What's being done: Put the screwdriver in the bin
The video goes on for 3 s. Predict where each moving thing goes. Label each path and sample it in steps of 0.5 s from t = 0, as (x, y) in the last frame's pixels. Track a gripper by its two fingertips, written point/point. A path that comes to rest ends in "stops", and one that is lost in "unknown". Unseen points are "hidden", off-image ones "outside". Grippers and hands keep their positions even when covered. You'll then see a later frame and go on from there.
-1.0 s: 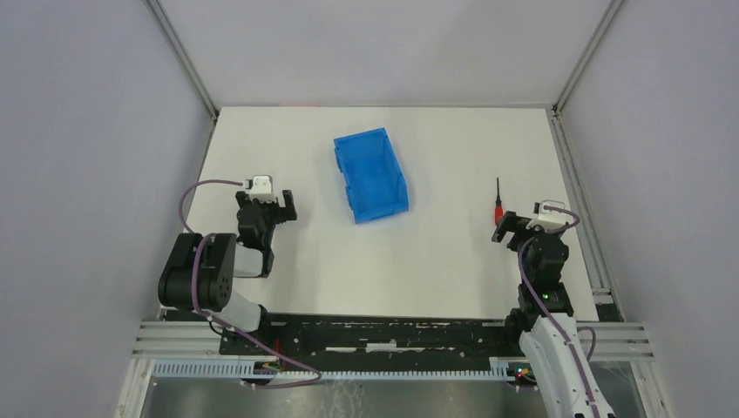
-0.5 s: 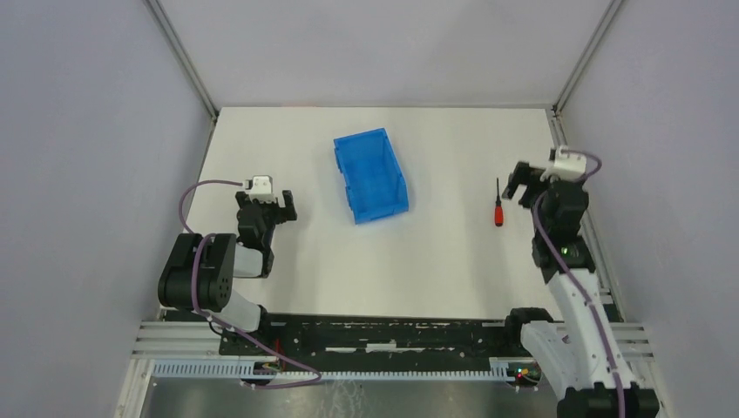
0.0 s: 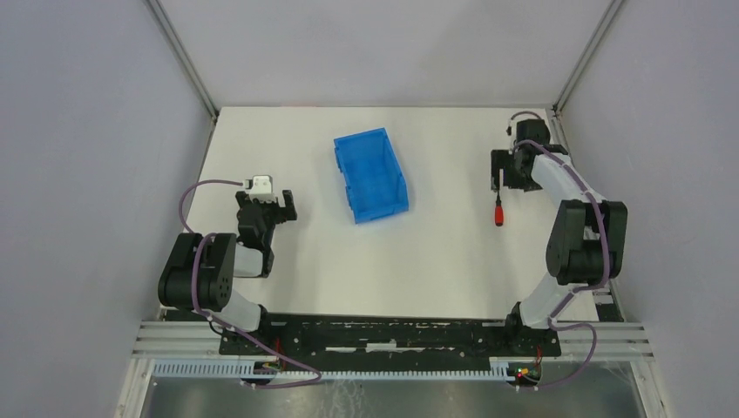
red-handled screwdriver: (499, 204) (503, 202) (512, 133) (400, 140) (374, 173) (373, 182) (373, 184)
right gripper: (494, 189)/(508, 187) (500, 207)/(509, 207) (509, 141)/(518, 141) (401, 151)/(410, 148) (375, 179)/(383, 175) (398, 145)/(414, 137) (455, 194)/(496, 193)

